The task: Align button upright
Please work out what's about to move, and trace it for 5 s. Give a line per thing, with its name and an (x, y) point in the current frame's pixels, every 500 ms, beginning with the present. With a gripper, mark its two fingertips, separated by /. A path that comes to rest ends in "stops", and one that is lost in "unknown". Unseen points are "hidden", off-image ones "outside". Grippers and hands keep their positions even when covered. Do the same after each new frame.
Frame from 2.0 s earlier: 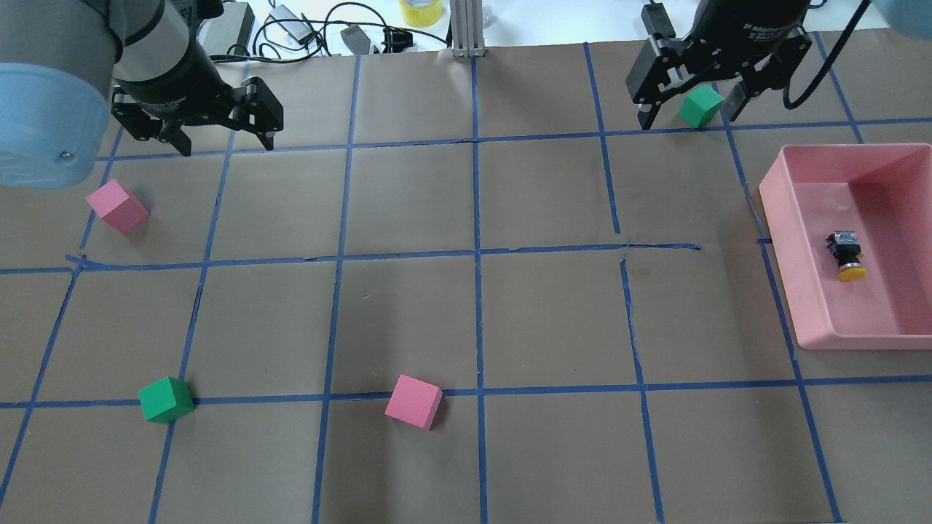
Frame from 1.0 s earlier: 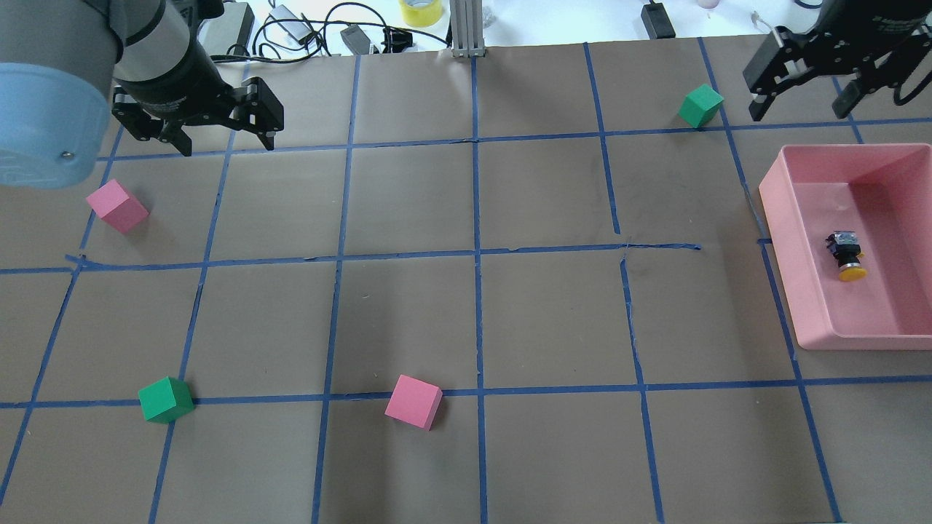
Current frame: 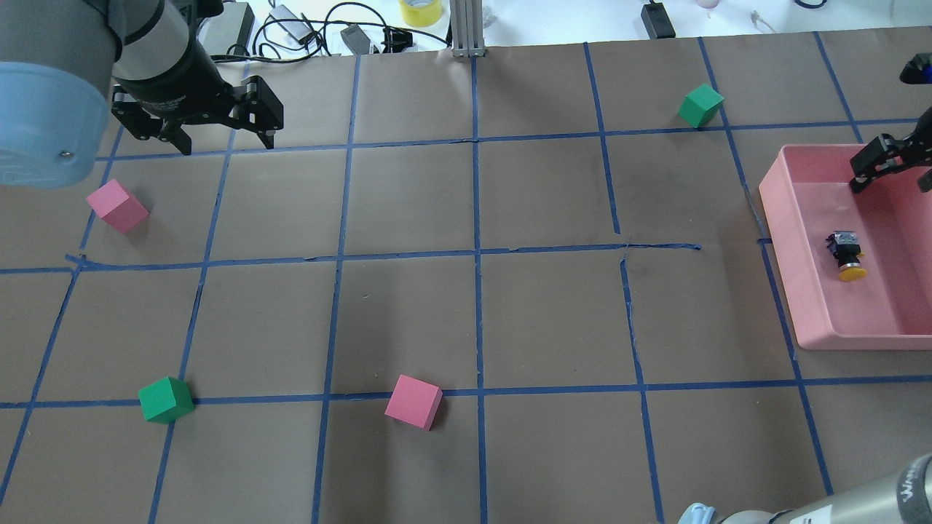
black push button with yellow cap: (846, 255) (846, 255) (846, 255) (846, 255) (846, 255) (846, 255) (846, 255) (846, 256) (853, 251) (880, 226) (834, 177)
robot's right gripper: (859, 186)/(922, 185) (835, 216)/(893, 217) (828, 223)/(885, 223) (825, 230)/(881, 229) (824, 232)/(879, 231) (821, 236)/(876, 235) (820, 237)/(874, 236) (825, 243)/(865, 242) (838, 240)/(862, 239) (864, 211)/(890, 210) (828, 160)/(855, 159)

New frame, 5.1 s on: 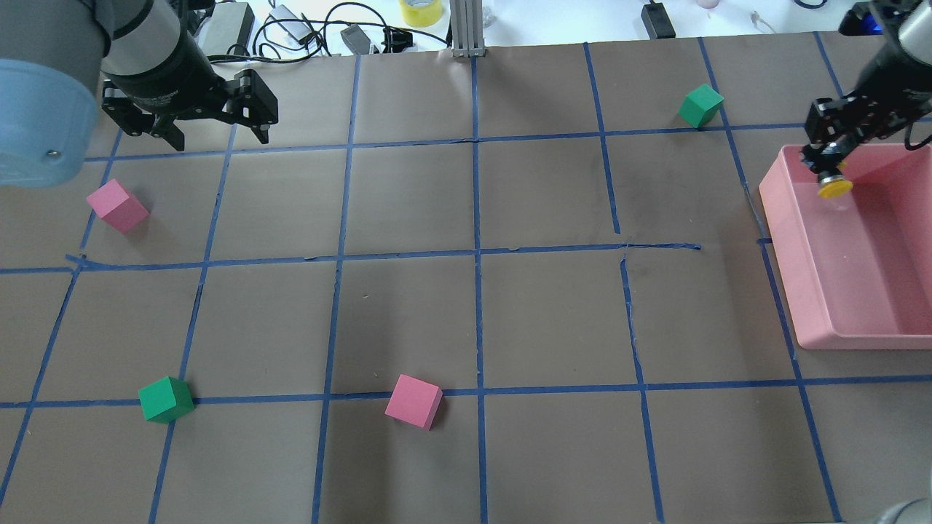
black push button with yellow cap: (829, 172) (698, 188) (567, 205) (467, 221) (459, 237) (462, 248) stops
robot's left gripper: (185, 144)/(262, 137) (185, 145)/(262, 138) (185, 145)/(262, 138) (185, 145)/(262, 138) (188, 147)/(264, 141) (190, 148)/(266, 142) (191, 148)/(267, 142) (194, 154)/(270, 148) (197, 162)/(273, 156) (205, 173)/(280, 163) (268, 173)/(336, 165)
robot's right gripper: (814, 157)/(841, 155) (652, 158)/(679, 158) (514, 187)/(538, 189) (455, 208)/(478, 209) (447, 225)/(469, 226) (451, 238)/(472, 238) (451, 240)/(473, 239) (450, 239)/(474, 239) (439, 227)/(486, 226) (489, 191)/(547, 190) (619, 158)/(691, 154)

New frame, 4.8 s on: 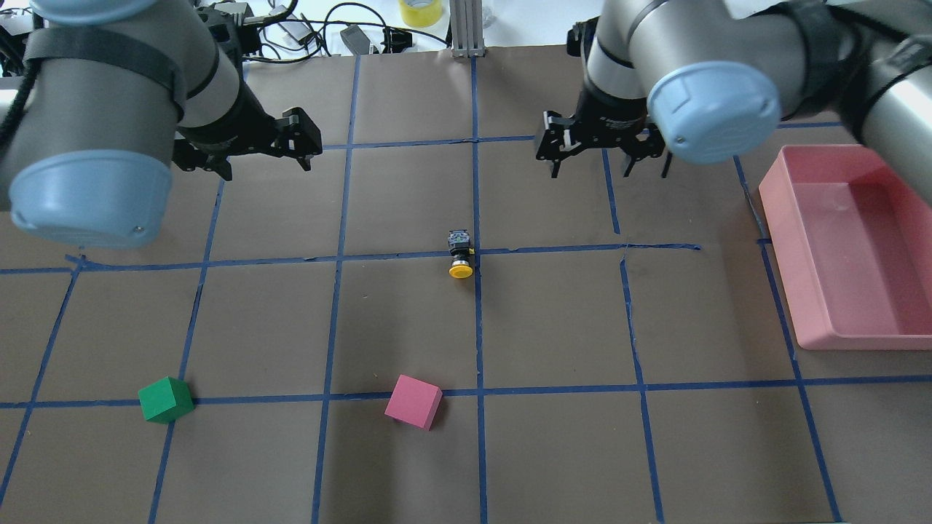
black push button with yellow cap: (460, 253) (460, 253) (460, 253) (460, 253) (460, 253) (460, 253) (460, 253) (460, 251) (460, 237) (461, 225) (462, 219)
robot's left gripper: (234, 173)/(306, 164) (305, 186)/(369, 179) (344, 214)/(405, 210) (383, 254)/(440, 248) (409, 274)/(461, 265) (427, 273)/(476, 265) (431, 272)/(474, 268) (442, 270)/(464, 267) (443, 265)/(464, 262) (446, 238)/(468, 232) (447, 208)/(468, 200)
robot's right gripper: (560, 171)/(625, 170) (653, 145)/(731, 139) (659, 151)/(737, 144) (659, 153)/(737, 146) stops

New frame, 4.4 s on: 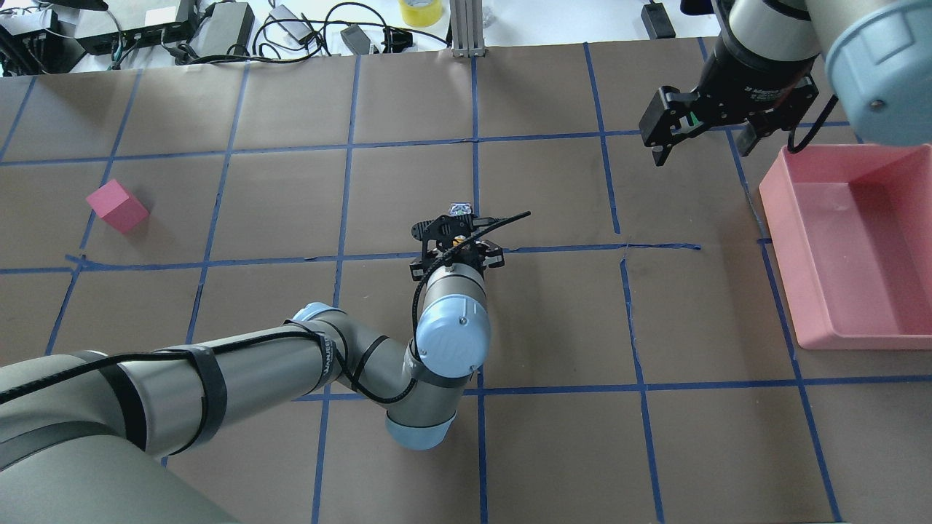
black push button with yellow cap: (460, 227) (462, 220) (463, 213) (464, 207) (474, 215) (482, 227) (480, 233) stops
robot's left gripper: (445, 246)/(467, 242) (447, 213)/(469, 206) (444, 211)/(464, 197) (461, 223)/(471, 200) (476, 225)/(474, 203) (490, 237)/(485, 218) (492, 241)/(487, 221) (487, 241)/(474, 198) (467, 185)/(453, 135) (415, 147)/(417, 86) (340, 167)/(388, 116)

